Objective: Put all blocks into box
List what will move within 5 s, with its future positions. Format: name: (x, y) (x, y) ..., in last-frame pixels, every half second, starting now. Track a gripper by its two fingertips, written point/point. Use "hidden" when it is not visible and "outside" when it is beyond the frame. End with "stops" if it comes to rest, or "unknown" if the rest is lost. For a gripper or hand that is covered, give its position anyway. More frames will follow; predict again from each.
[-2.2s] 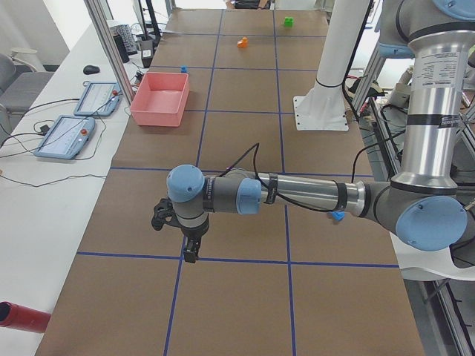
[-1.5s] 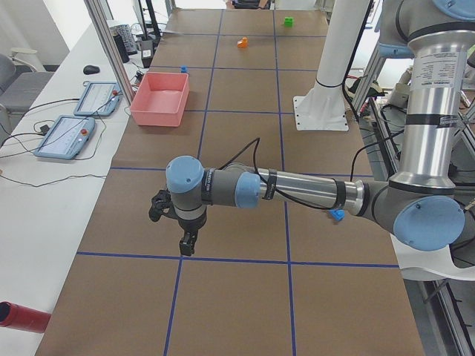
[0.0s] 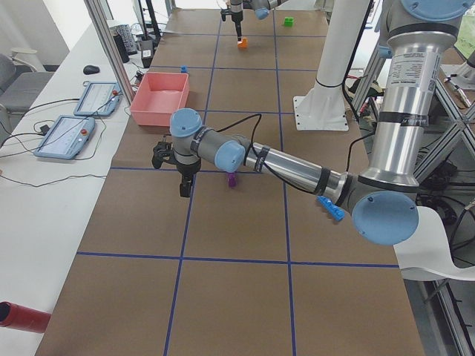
orange block: (242, 43) (242, 43) (234, 34) (225, 24) (216, 15) (204, 14) (191, 16) (177, 26) (167, 37) (162, 53) (159, 69)
purple block: (231, 177) (231, 177) (231, 177) (231, 177) (231, 177) (231, 177) (231, 177) (231, 177) (232, 176) (234, 173) (234, 165)
robot's left gripper: (187, 195)/(193, 174) (186, 191)/(191, 170) (184, 184)/(191, 164) (195, 172)/(202, 154) (209, 166)/(219, 151) (216, 166)/(231, 155) (215, 171)/(232, 164) (219, 173)/(236, 168) (221, 177)/(237, 171) (227, 177)/(233, 175) (231, 167)/(237, 165)
robot's right gripper: (241, 43)/(240, 36) (245, 47)/(244, 40) (245, 47)/(245, 44) (236, 34)/(236, 32) (218, 18)/(219, 17) (203, 14)/(204, 13) (194, 21)/(196, 20) (177, 30)/(180, 29) (168, 42)/(170, 40) (162, 60)/(164, 58) (160, 73)/(163, 69)

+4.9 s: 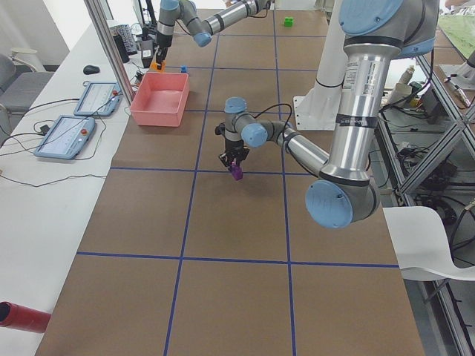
orange block: (158, 66) (161, 86) (163, 99) stops
purple block: (235, 171) (226, 135) (210, 106) (183, 89) (156, 71) (155, 81) (157, 93) (159, 106) stops
robot's left gripper: (230, 171)/(236, 168) (224, 140)/(230, 137) (206, 104)/(209, 99) (177, 80)/(180, 75) (152, 72)/(154, 67) (147, 78)/(149, 73) (149, 85)/(151, 80) (148, 84)/(154, 73) (151, 79)/(156, 67) (168, 106)/(177, 95) (199, 144)/(210, 133)
robot's right gripper: (161, 71)/(162, 68) (159, 70)/(163, 64) (173, 52)/(175, 44) (186, 54)/(185, 45) (185, 64)/(184, 55) (186, 73)/(185, 64) (188, 77)/(187, 68) (185, 74)/(185, 70) (175, 66)/(175, 63) (164, 63)/(165, 60) (158, 70)/(159, 67)

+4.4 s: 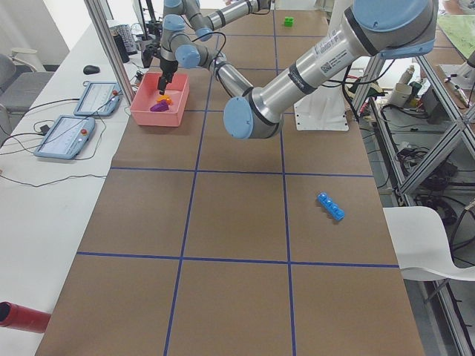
robot's left gripper: (163, 96)/(170, 85) (190, 136)/(202, 125) (220, 161)/(233, 148) (243, 179)/(256, 166) (273, 194)/(285, 180) (299, 201)/(310, 187) (313, 201)/(323, 187) (322, 202)/(332, 189) (324, 208)/(334, 195) (325, 210)/(334, 199) (328, 207)/(332, 202)
robot's right gripper: (167, 63)/(168, 60) (159, 68)/(160, 64) (158, 76)/(159, 73) (158, 80)/(161, 72) (158, 76)/(161, 68) (175, 61)/(178, 51) (201, 48)/(201, 38) (217, 40)/(217, 30) (221, 36)/(220, 26) (224, 34)/(223, 24) (229, 30)/(227, 20)

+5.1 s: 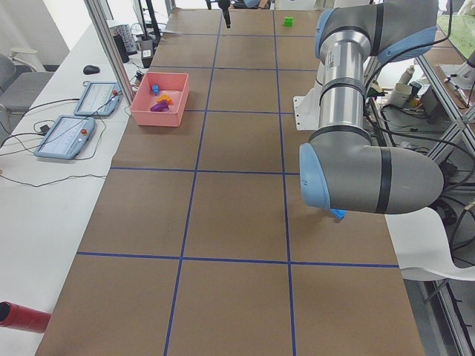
long blue block: (331, 207) (326, 186) (321, 166) (284, 136) (242, 103) (201, 68) (175, 49) (167, 45) (164, 47) (162, 61) (161, 77)
robot's left gripper: (328, 207)/(332, 202) (328, 193)/(331, 189) (322, 167)/(324, 162) (289, 142)/(291, 136) (243, 108)/(244, 102) (200, 68)/(200, 63) (173, 48)/(174, 43) (168, 46)/(169, 41) (167, 47)/(167, 42) (162, 63)/(162, 58) (162, 80)/(162, 76)
robot's right gripper: (230, 30)/(227, 20) (238, 24)/(235, 15) (250, 19)/(246, 11) (262, 13)/(259, 7) (275, 15)/(272, 10) (283, 19)/(280, 15) (285, 20)/(283, 15) (286, 22)/(285, 18) stops

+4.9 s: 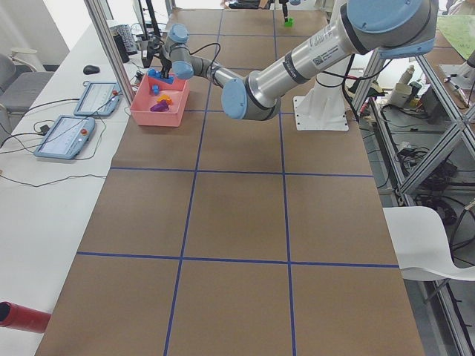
long blue block: (160, 76) (165, 82) (170, 87) (173, 91) stops
green block: (288, 22) (286, 21) (283, 20) (274, 16) (248, 3) (222, 3) (202, 24) (183, 51) (166, 77) (175, 98) (174, 100)
robot's left gripper: (162, 78)/(163, 74) (160, 84)/(160, 76) (160, 81)/(161, 66) (161, 74)/(163, 59) (160, 78)/(161, 62) (161, 107)/(166, 91) (168, 159)/(177, 143) (176, 202)/(189, 185) (196, 239)/(209, 220) (199, 250)/(211, 230) (200, 256)/(212, 235)
robot's right gripper: (288, 23)/(287, 20) (287, 24)/(287, 21) (284, 23)/(284, 22) (275, 18)/(275, 16) (246, 4)/(247, 2) (218, 1)/outside (192, 24)/(194, 22) (167, 52)/(169, 50) (162, 75)/(163, 72) (160, 77)/(162, 72) (165, 52)/(164, 42)

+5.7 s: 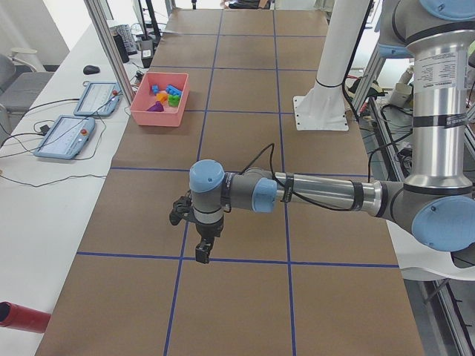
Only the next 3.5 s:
robot's right gripper: (195, 12)/(194, 6) (210, 8)/(209, 2) (229, 1)/outside outside (243, 7)/(243, 2) stops

